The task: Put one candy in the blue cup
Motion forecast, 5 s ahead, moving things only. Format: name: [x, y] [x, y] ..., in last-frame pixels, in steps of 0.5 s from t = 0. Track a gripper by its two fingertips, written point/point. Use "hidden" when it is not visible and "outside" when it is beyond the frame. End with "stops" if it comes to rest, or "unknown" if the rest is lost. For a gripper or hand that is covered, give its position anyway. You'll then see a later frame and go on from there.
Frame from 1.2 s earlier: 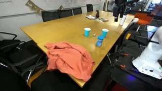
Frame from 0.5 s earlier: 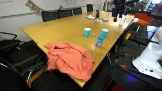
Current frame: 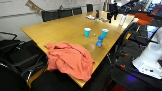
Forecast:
gripper: [114, 20]/[110, 23] [112, 23]/[110, 26] [112, 23]/[110, 26] [108, 25]/[107, 28] [103, 24]/[102, 27] [101, 25]/[100, 28] [99, 28]/[99, 30] [97, 31]/[97, 33] [95, 32]/[95, 35] [94, 34]/[94, 36] [93, 35]/[93, 37]

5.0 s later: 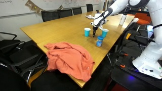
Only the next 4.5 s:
small green-wrapped candy: [94, 36] [94, 36] [94, 32] [99, 26] [106, 25] [108, 27] [106, 29] [105, 30] hidden hidden
gripper: [93, 35]/[93, 37] [93, 36]/[93, 36] [93, 33]/[93, 33] [98, 24]/[98, 24] [106, 24]/[106, 24] [108, 27]/[108, 27] [106, 27]/[106, 27] [107, 27]/[105, 28] [107, 23]/[104, 26] unknown

